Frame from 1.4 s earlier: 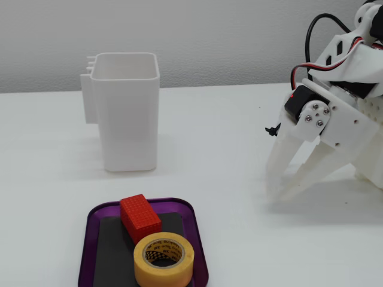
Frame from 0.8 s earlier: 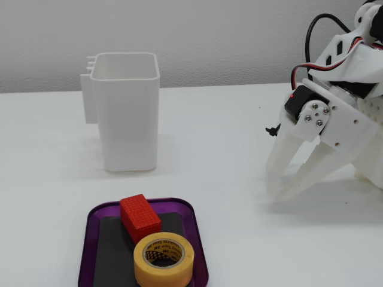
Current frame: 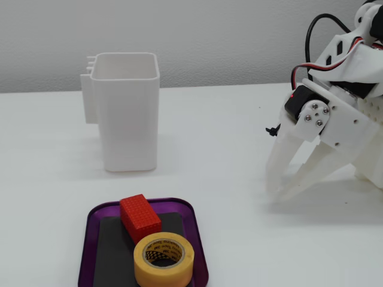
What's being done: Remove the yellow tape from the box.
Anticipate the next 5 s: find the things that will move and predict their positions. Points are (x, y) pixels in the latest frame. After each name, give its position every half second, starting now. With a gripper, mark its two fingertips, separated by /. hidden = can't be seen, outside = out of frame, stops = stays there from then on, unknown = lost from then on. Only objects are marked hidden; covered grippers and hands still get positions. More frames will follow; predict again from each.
gripper: (291, 161)/(292, 162) (291, 161)/(292, 162) (256, 94)/(256, 94) (215, 126)/(223, 133) (203, 196)/(212, 204) (195, 218)/(203, 227) (187, 221)/(195, 231) (178, 222)/(186, 231) (179, 222)/(187, 231) (186, 221)/(194, 230) (184, 223)/(192, 233)

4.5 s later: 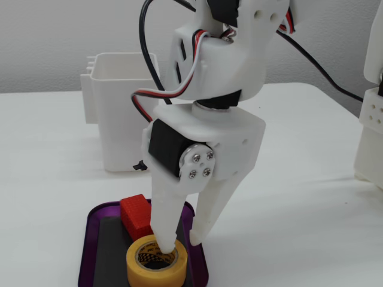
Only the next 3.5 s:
yellow tape roll: (157, 262) (157, 262) (157, 262) (170, 257) (175, 193) (223, 179) (254, 206) (253, 217)
purple tray with black liner: (144, 246) (144, 246) (144, 246) (149, 245) stops
gripper: (186, 221)/(194, 230) (184, 223)/(192, 233) (183, 227)/(190, 235) (191, 241)/(191, 241) (177, 174)/(177, 174) (241, 147)/(242, 147) (264, 181)/(264, 182) (262, 163)/(276, 174)

